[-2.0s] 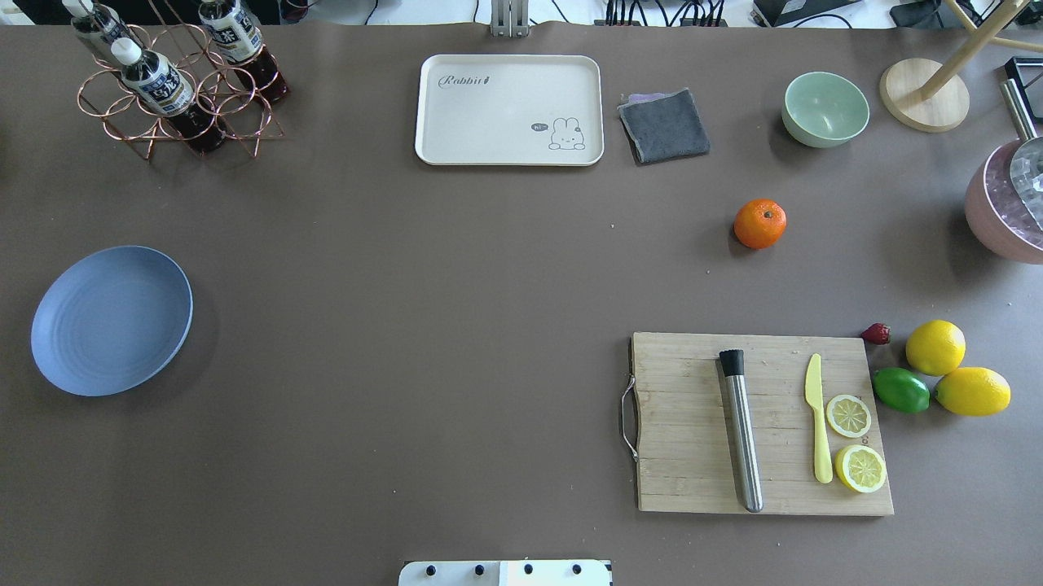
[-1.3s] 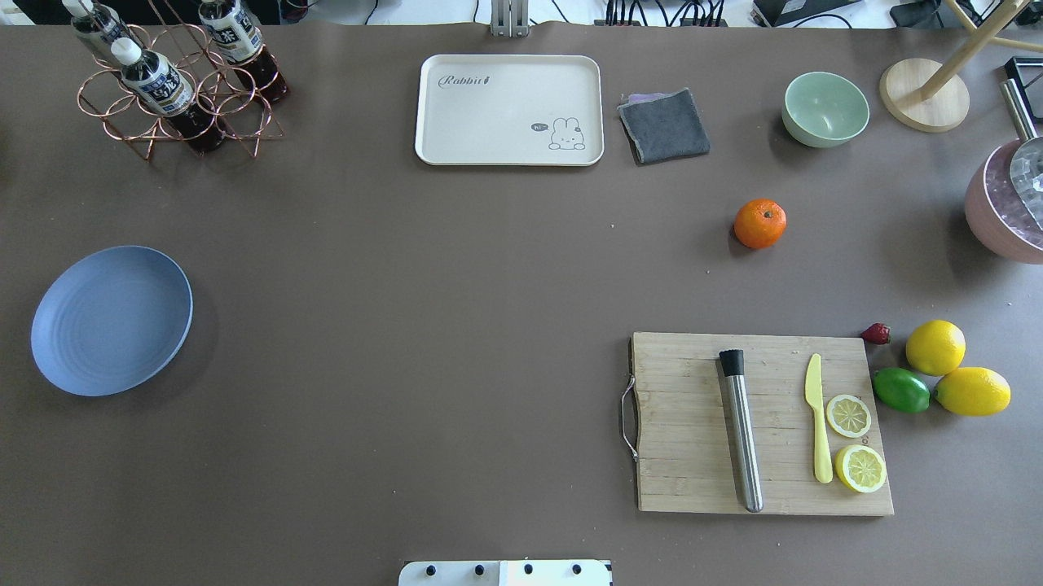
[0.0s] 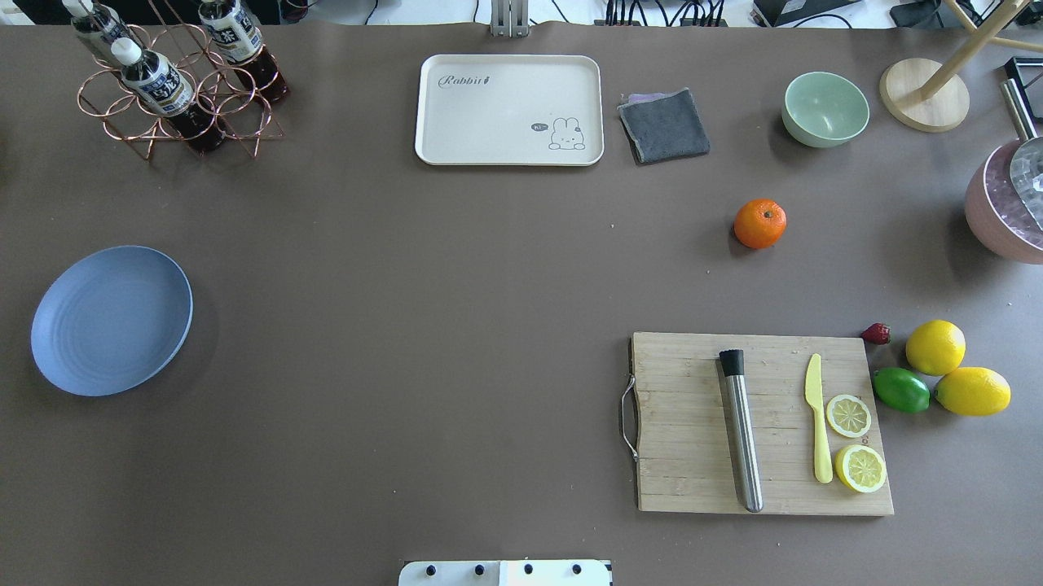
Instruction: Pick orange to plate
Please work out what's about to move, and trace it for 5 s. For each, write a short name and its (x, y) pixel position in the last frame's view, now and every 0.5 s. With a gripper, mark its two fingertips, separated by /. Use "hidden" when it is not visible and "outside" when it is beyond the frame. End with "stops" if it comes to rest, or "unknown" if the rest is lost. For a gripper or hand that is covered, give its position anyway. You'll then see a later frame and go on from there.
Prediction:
blue plate: (112, 321) (112, 321) (112, 321) (112, 321) (112, 321) (112, 321) (111, 342) (187, 286) (334, 236) (417, 254) (500, 272)
robot's left gripper: outside outside outside/(1, 291) (4, 313)/(42, 324) (19, 320)/(51, 330) (34, 320)/(64, 329) (61, 322)/(63, 322) (117, 273)/(120, 273) (263, 239)/(265, 239) (414, 269)/(417, 268) (449, 277)/(452, 276)
robot's right gripper: outside outside (1010, 216)/outside (990, 222)/outside stops

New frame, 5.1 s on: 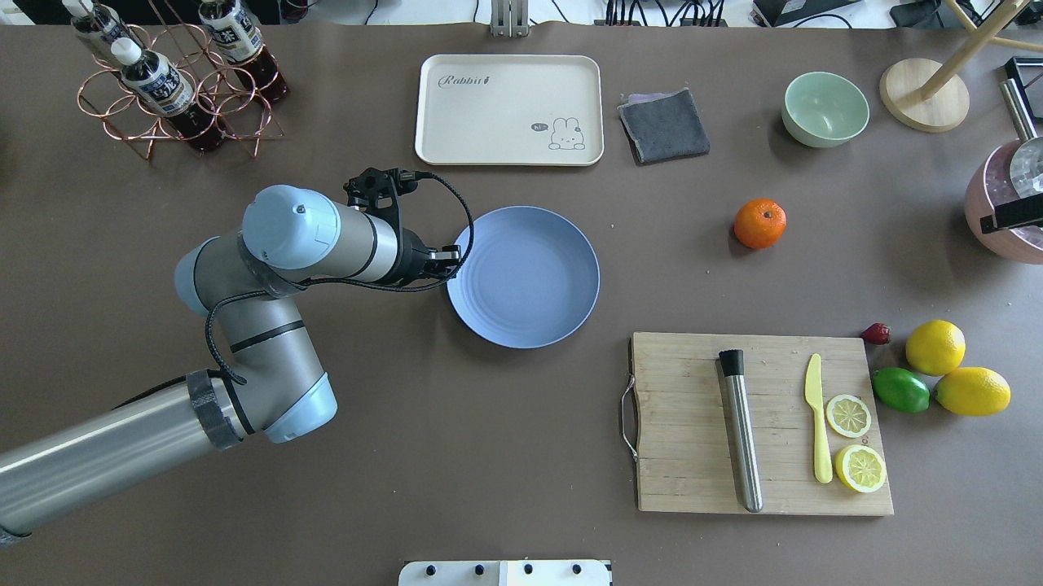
orange: (759, 223) (759, 223) (759, 223) (759, 223) (759, 223) (759, 223) (759, 223) (759, 223) (759, 223) (759, 223) (726, 228)
robot's left gripper: (445, 274)/(449, 274) (377, 256)/(419, 252) (141, 207)/(189, 211) outside outside outside outside outside outside stops
robot's right gripper: (987, 225)/outside (949, 216)/(1008, 212) (867, 197)/(927, 195) (819, 195)/(879, 191) (781, 193)/(840, 188) (745, 199)/(803, 194) (742, 206)/(798, 200) (739, 215)/(795, 209) (735, 220)/(791, 214) (733, 224)/(786, 218) (718, 217)/(763, 215)

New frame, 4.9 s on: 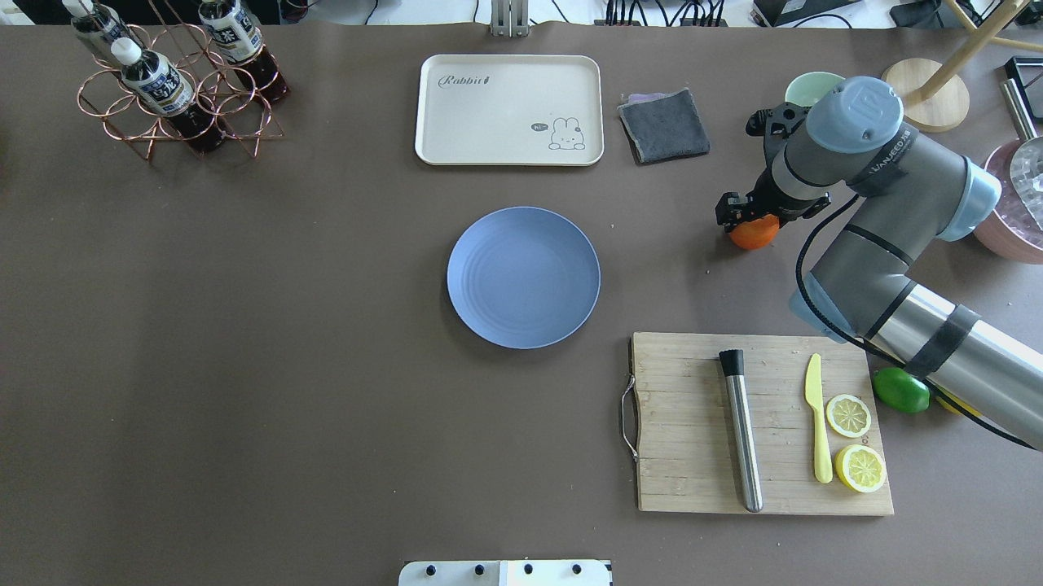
orange: (753, 225) (658, 238) (563, 252) (531, 258) (524, 262) stops
robot's right gripper: (729, 224)/(774, 221) (665, 208)/(712, 211) (534, 238)/(582, 248) (505, 262)/(551, 271) (501, 268)/(546, 276) (499, 238)/(557, 247) (595, 175)/(656, 180) (832, 175)/(895, 162) outside outside outside

